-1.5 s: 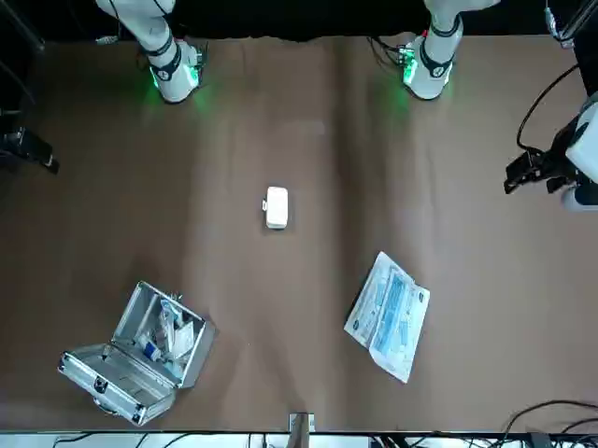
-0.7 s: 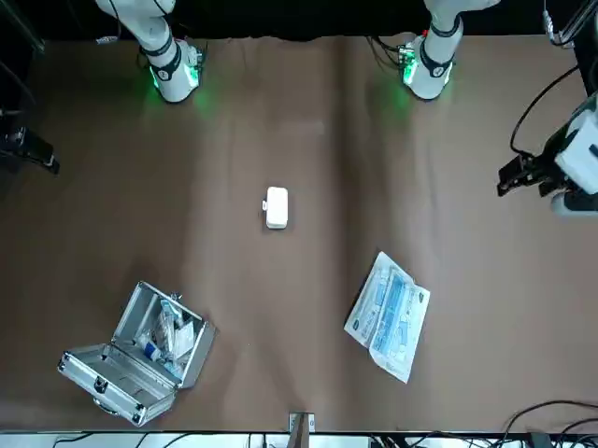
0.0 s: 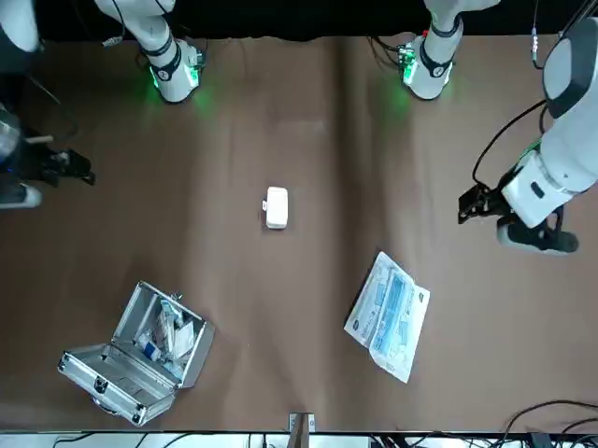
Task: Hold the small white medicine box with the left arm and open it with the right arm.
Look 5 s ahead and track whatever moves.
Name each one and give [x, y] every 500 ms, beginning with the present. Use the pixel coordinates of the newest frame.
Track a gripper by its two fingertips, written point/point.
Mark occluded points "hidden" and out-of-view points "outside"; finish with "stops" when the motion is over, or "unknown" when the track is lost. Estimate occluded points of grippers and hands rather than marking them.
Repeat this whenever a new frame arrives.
left gripper: [94, 177]/[93, 184] [134, 185]/[134, 192] [174, 193]/[174, 200] [199, 198]/[199, 205] [221, 203]/[221, 209] [231, 207]/[231, 213] [242, 208]/[242, 213] [250, 206]/[250, 212] [254, 205]/[254, 211] [257, 204]/[257, 210] [260, 204]/[260, 209]
right gripper: [460, 223]/[499, 228] [433, 235]/[464, 253] [406, 248]/[430, 278] [391, 252]/[406, 287] [377, 254]/[383, 295] [362, 235]/[359, 275] [357, 217]/[348, 256] [347, 211]/[334, 247] [329, 209]/[316, 242] [310, 209]/[298, 239] [298, 210]/[287, 239]

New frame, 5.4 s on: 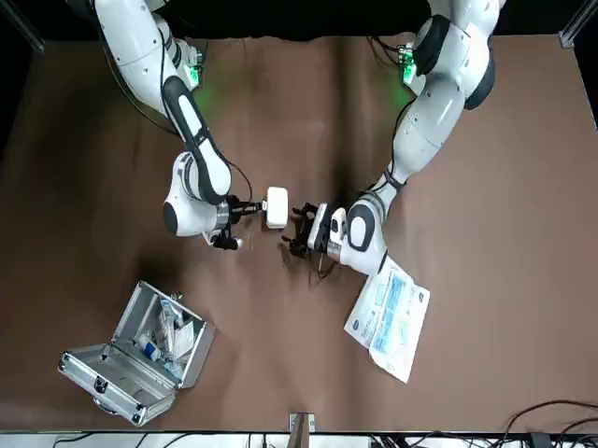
left gripper: [263, 204]/[263, 209] [265, 204]/[265, 208] [266, 203]/[266, 208] [270, 200]/[270, 206] [277, 198]/[277, 203] [281, 197]/[281, 202] [286, 195]/[286, 201] [288, 194]/[288, 200] [290, 193]/[290, 199] [292, 193]/[292, 198] [295, 193]/[295, 198]
right gripper: [292, 209]/[282, 237] [289, 210]/[279, 235] [285, 211]/[277, 233] [284, 212]/[277, 231] [284, 213]/[278, 231] [284, 213]/[278, 231] [284, 213]/[278, 231] [284, 213]/[278, 231] [290, 218]/[283, 241] [296, 222]/[288, 251] [309, 229]/[299, 260]

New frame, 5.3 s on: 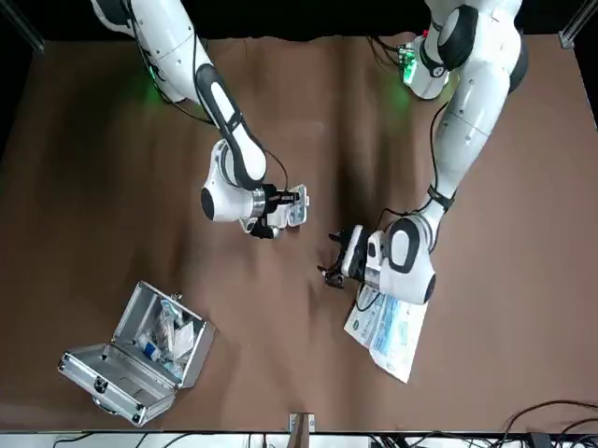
left gripper: [300, 194]/[300, 200] [302, 195]/[302, 201] [303, 195]/[303, 201] [304, 199]/[304, 205] [275, 205]/[275, 211] [245, 210]/[245, 217] [216, 214]/[216, 222] [186, 212]/[186, 220] [140, 196]/[140, 206] [111, 186]/[110, 194] [81, 175]/[80, 183]
right gripper: [329, 235]/[318, 267] [350, 246]/[337, 277] [370, 256]/[358, 288] [395, 268]/[385, 303] [403, 270]/[401, 309] [410, 272]/[415, 313] [416, 274]/[430, 315] [422, 274]/[444, 306] [438, 265]/[463, 289] [453, 253]/[484, 268] [467, 241]/[505, 246]

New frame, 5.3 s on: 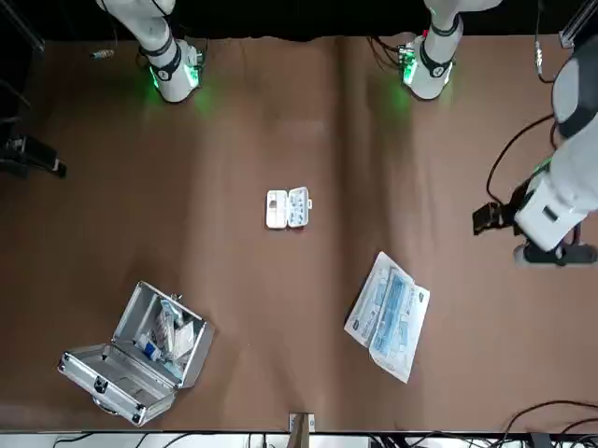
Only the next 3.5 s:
left gripper: [65, 170]/[64, 177] [61, 158]/[60, 166] [58, 147]/[56, 155] [58, 146]/[56, 153] [59, 146]/[57, 154] [55, 150]/[52, 157] stops
right gripper: [475, 234]/[516, 234] [495, 226]/[537, 223] [516, 218]/[559, 212] [522, 215]/[566, 210] [527, 213]/[571, 209] [533, 204]/[578, 200] [530, 198]/[576, 193] [522, 193]/[568, 189]

